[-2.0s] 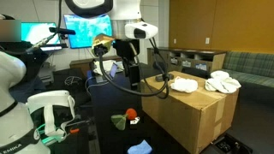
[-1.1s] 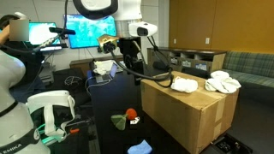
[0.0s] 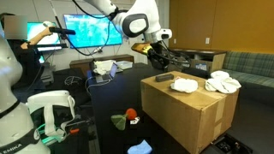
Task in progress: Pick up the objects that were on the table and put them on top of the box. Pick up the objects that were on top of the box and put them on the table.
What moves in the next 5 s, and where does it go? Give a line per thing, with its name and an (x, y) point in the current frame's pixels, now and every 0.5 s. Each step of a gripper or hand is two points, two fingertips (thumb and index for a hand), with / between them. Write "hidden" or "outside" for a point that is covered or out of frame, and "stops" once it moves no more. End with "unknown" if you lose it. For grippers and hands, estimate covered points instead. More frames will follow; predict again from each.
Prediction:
small white plush toy: (184, 85) (184, 85) (184, 85) (184, 85) (187, 87) (186, 87) (184, 87) (180, 86) (169, 94) (152, 110) (145, 118)
operator's hand: (51, 26)/(54, 29) (51, 31)/(56, 33) (53, 33)/(57, 36) (53, 38)/(57, 40) (51, 41)/(55, 43) (45, 36)/(49, 39) (36, 29)/(40, 31) outside outside (35, 52)/(39, 55) outside
gripper: (165, 71)/(154, 67) (171, 74)/(161, 71) (178, 75)/(166, 73) (179, 77)/(167, 75) (188, 92)/(175, 89) (187, 93)/(180, 91) (181, 92)/(180, 92) (177, 90)/(177, 90) (166, 97)/(166, 97) (148, 114)/(148, 114) (138, 120)/(138, 120)

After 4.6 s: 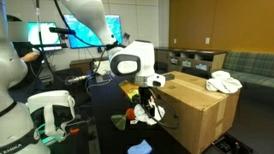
small white plush toy: (149, 113) (144, 120) (139, 126) (134, 132) stops
gripper: (145, 116)/(145, 116) (138, 121)/(137, 120) (141, 123)/(135, 116) (142, 127)/(133, 116) (142, 139)/(134, 126) (146, 152)/(141, 137) outside/(141, 142) outside/(141, 142) outside/(142, 146) outside/(142, 149) outside/(143, 151)

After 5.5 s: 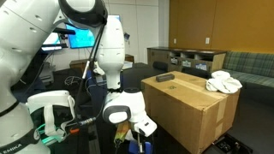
blue sponge: (140, 148) (143, 137) (150, 111) (155, 88) (160, 80) (168, 81) (172, 81) (176, 81) (179, 83) (181, 86) (182, 86)
operator's hand: outside outside (42, 31)/(45, 34) (49, 33)/(53, 35) (56, 35)/(60, 37) (56, 37)/(60, 38) (56, 35)/(60, 37) (55, 33)/(58, 35) (56, 31)/(60, 33) (59, 28)/(63, 29) outside
gripper: outside/(144, 152) (146, 145)/(146, 144) (155, 119)/(154, 118) (159, 91)/(159, 90) (165, 84)/(164, 83) (174, 86)/(173, 86) (178, 86)/(177, 85) (181, 86)/(179, 85) (187, 82)/(179, 78) (197, 75)/(187, 72) (203, 72)/(193, 69)

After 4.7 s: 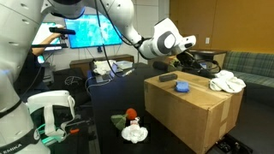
white towel: (227, 82) (227, 82) (227, 82) (227, 82) (229, 83) (229, 83) (229, 82) (235, 77) (250, 73) (261, 77) (264, 96)
operator's hand: (60, 27)/(64, 28) outside outside outside outside outside (59, 31)/(63, 34) (44, 17)/(48, 20) (21, 10)/(25, 13) outside outside
gripper: (200, 74)/(189, 70) (203, 72)/(193, 69) (211, 76)/(202, 72) (222, 79)/(215, 75) (225, 86)/(219, 83) (224, 85)/(221, 84) (221, 81)/(220, 81) (226, 67)/(224, 66) (242, 59)/(239, 59) (260, 63)/(256, 63) (269, 82)/(263, 81)

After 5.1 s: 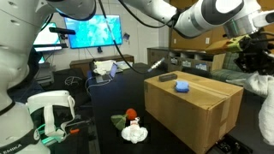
white towel: (264, 98) (241, 128) (195, 133) (155, 135) (151, 129) (155, 131) (158, 133) (158, 144) stops
gripper: (269, 86)/(262, 85) (244, 121)/(237, 118) (178, 133)/(174, 130) (152, 127)/(148, 124) (147, 118)/(144, 116) (150, 116)/(147, 114) (158, 125)/(155, 123) (166, 132)/(156, 124) (177, 144)/(161, 129) outside/(167, 148) outside

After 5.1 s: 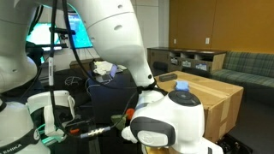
brown teddy bear: hidden hidden hidden hidden hidden (211, 126) (206, 99) (202, 74) (204, 77) (206, 80) (207, 81)
gripper: outside outside outside outside outside (210, 123)/(206, 120) (207, 84)/(203, 82) (201, 74)/(199, 72) (206, 77)/(204, 76) (209, 81)/(206, 78) (212, 72)/(204, 69)

